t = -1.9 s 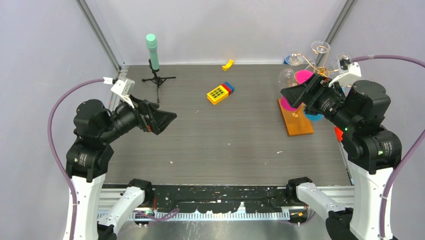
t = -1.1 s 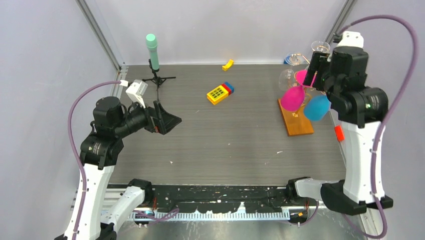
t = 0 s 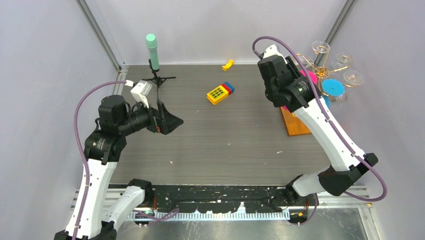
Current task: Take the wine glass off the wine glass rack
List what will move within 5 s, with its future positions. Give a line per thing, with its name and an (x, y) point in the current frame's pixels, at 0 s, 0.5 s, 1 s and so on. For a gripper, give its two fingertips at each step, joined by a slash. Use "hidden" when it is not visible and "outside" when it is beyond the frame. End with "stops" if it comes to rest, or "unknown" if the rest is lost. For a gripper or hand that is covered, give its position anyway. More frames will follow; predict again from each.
pink wine glass: (297, 91) (297, 91) (297, 91) (297, 91) (297, 91) (296, 91) (292, 87) (297, 84) (303, 92) (300, 100) (280, 104)
robot's right gripper: (294, 80)/(302, 75) (295, 83)/(302, 78) (298, 84)/(303, 80) (299, 84)/(301, 83) (302, 81)/(302, 81) (302, 80)/(302, 80) (297, 76)/(297, 76) (304, 70)/(304, 70) (311, 80)/(311, 80) (312, 89)/(312, 89) (296, 94)/(296, 94)

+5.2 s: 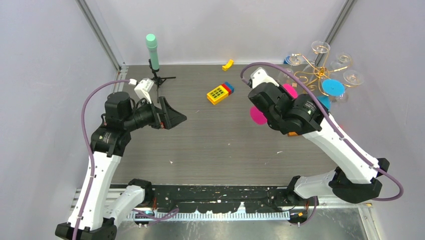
pink wine glass: (272, 105) (224, 109) (202, 112) (193, 115) (178, 120) (154, 122) (146, 118) (143, 116) stops
robot's left gripper: (172, 115)/(186, 116) (166, 121)/(178, 117) (176, 120)/(184, 113) (183, 118)/(184, 116) (177, 115)/(177, 115) (157, 114)/(158, 114) (151, 109)/(151, 109) (137, 106)/(156, 102) (144, 104)/(165, 101) (170, 111)/(184, 110) (175, 113)/(188, 112)
robot's right gripper: (286, 97)/(286, 97) (246, 101)/(246, 101) (225, 108)/(225, 108) (219, 112)/(219, 112) (216, 116)/(229, 112) (230, 115)/(244, 111) (245, 113)/(260, 110) (251, 112)/(267, 109) (265, 82)/(284, 78) (295, 66)/(312, 62) (331, 85)/(349, 83)

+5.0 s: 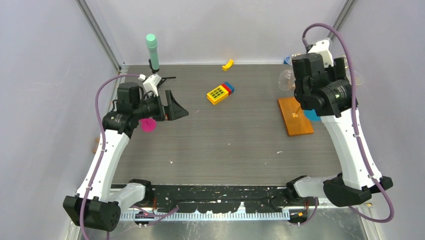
blue wine glass: (323, 101) (323, 101) (323, 101) (323, 101) (322, 101) (321, 101) (317, 100) (313, 98) (318, 91) (324, 92) (320, 97)
robot's right gripper: (330, 84)/(347, 82) (324, 87)/(343, 83) (322, 85)/(335, 82) (323, 87)/(334, 83) (327, 89)/(334, 86) (330, 89)/(330, 89) (326, 89)/(326, 89) (321, 86)/(321, 86) (325, 77)/(325, 77) (332, 79)/(332, 79) (341, 87)/(341, 87)

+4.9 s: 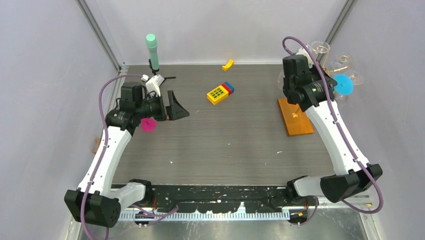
blue wine glass: (327, 95) (300, 103) (273, 111) (241, 110) (229, 106) (221, 109) (200, 110) (178, 112) (168, 115) stops
robot's left gripper: (175, 114)/(189, 113) (176, 115)/(190, 113) (186, 115)/(195, 113) (203, 113)/(207, 114) (208, 108)/(210, 108) (212, 110)/(213, 110) (198, 109)/(199, 109) (183, 113)/(183, 113) (172, 112)/(173, 112) (169, 111)/(174, 112) (158, 101)/(177, 102)
robot's right gripper: (336, 83)/(336, 83) (344, 99)/(344, 99) (311, 109)/(311, 109) (265, 104)/(265, 104) (255, 102)/(255, 102) (245, 107)/(245, 107) (243, 104)/(257, 103) (251, 105)/(267, 105) (255, 106)/(271, 105) (255, 106)/(271, 105) (260, 87)/(278, 86)

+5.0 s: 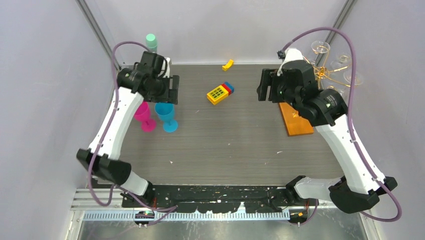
robot's left gripper: (159, 101)/(177, 102) (165, 108)/(185, 111) stops
robot's right gripper: (259, 90)/(277, 89) (278, 62)/(294, 57) (279, 60)/(293, 50) (284, 61)/(295, 53) (287, 63)/(293, 58) (289, 62)/(293, 59) (293, 59)/(293, 59) (291, 60)/(292, 59) (287, 63)/(290, 60) (290, 60)/(290, 59) (291, 54)/(292, 53)

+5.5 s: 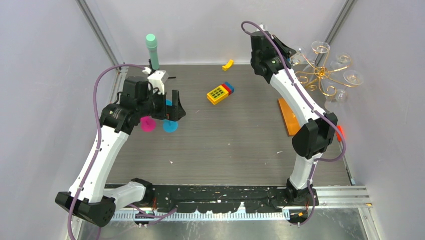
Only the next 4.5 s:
clear wine glass: (290, 71) (290, 73) (290, 75) (260, 84) (223, 93) (203, 101) (198, 104) (186, 118) (188, 114) (190, 115)
robot's left gripper: (166, 109)/(185, 112) (166, 109)/(185, 113) (166, 110)/(185, 112) (166, 110)/(185, 112) (169, 108)/(187, 109) (179, 104)/(191, 103) (191, 103)/(191, 103) (182, 117)/(184, 117) (190, 109)/(192, 109) (195, 111)/(196, 111)
robot's right gripper: (294, 52)/(294, 51) (300, 53)/(300, 53) (298, 60)/(299, 59) (272, 67)/(273, 67) (241, 82)/(242, 82) (227, 93)/(227, 93) (222, 96)/(223, 96) (228, 96)/(241, 95) (239, 97)/(253, 95) (255, 93)/(270, 92)

